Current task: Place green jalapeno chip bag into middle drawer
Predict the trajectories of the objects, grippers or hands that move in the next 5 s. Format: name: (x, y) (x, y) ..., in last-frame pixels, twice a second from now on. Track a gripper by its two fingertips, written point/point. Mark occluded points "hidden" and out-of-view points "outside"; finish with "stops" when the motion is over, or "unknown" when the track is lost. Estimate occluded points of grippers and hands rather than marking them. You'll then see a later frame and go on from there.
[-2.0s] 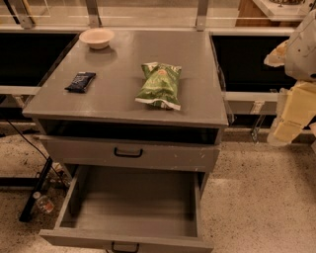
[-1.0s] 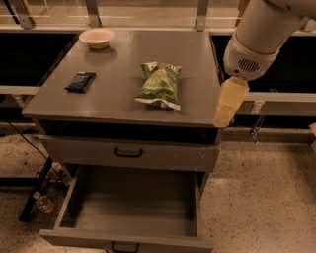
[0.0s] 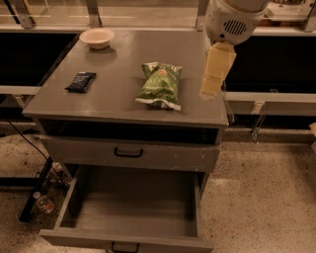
robot gripper with yellow fingers: (206, 97)/(213, 43) (192, 94)/(199, 42) (177, 91)/(185, 41) (166, 88)/(174, 40) (160, 86)/(168, 40) (156, 88)/(163, 43) (153, 92)/(159, 50) (155, 96)/(160, 58) (154, 97)/(160, 60) (152, 99)/(158, 61) (151, 100)/(157, 62)

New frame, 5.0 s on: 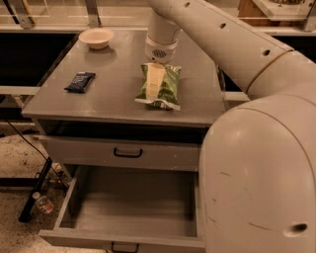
green jalapeno chip bag: (160, 86) (160, 87) (160, 87) (160, 87) (160, 86) (163, 84) (171, 80) (188, 76) (197, 89) (197, 90) (203, 101)
robot gripper with yellow fingers: (151, 100)/(157, 62) (152, 104)/(157, 68) (152, 103)/(157, 74) (152, 101)/(156, 80) (152, 99)/(156, 84) (155, 96)/(158, 86) (164, 91)/(166, 83) (178, 88)/(180, 78) (186, 99)/(189, 89) (186, 100)/(189, 90) (192, 110)/(195, 101)

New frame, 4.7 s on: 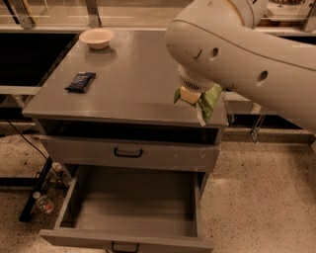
green jalapeno chip bag: (198, 91) (206, 105) (208, 120) (208, 132) (211, 134) (217, 164) (222, 193) (213, 195) (191, 200) (182, 197) (172, 195)
robot gripper with yellow fingers: (187, 101)/(190, 91) (195, 115)/(197, 105) (197, 130)/(199, 121) (198, 142)/(200, 133) (199, 146)/(202, 136) (204, 175)/(207, 165) (209, 205)/(211, 193) (201, 206)/(203, 195) (182, 211)/(184, 201) (173, 210)/(175, 199) (165, 208)/(167, 198)

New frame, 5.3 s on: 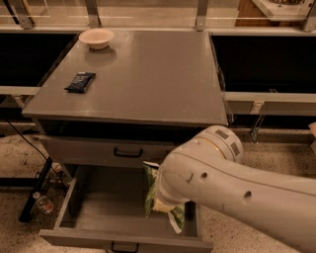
green jalapeno chip bag: (166, 194) (155, 192) (144, 191) (143, 192) (143, 194) (141, 195) (140, 197) (139, 204) (138, 210) (138, 211) (138, 214)
robot gripper with yellow fingers: (159, 207)/(161, 197) (149, 204)/(151, 195) (140, 202)/(141, 193) (139, 204)/(140, 195) (138, 205)/(140, 197) (137, 206)/(138, 197) (135, 206)/(137, 198) (133, 213)/(135, 205) (131, 218)/(133, 210) stops

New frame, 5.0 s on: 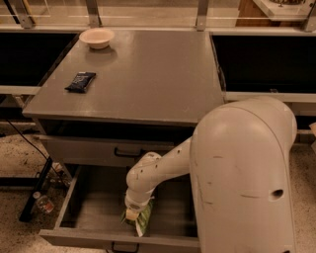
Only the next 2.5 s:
robot gripper with yellow fingers: (131, 219)/(133, 212) (130, 220)/(133, 212) (130, 220)/(133, 212) (130, 220)/(133, 212) (130, 223)/(134, 209) (129, 227)/(135, 206)

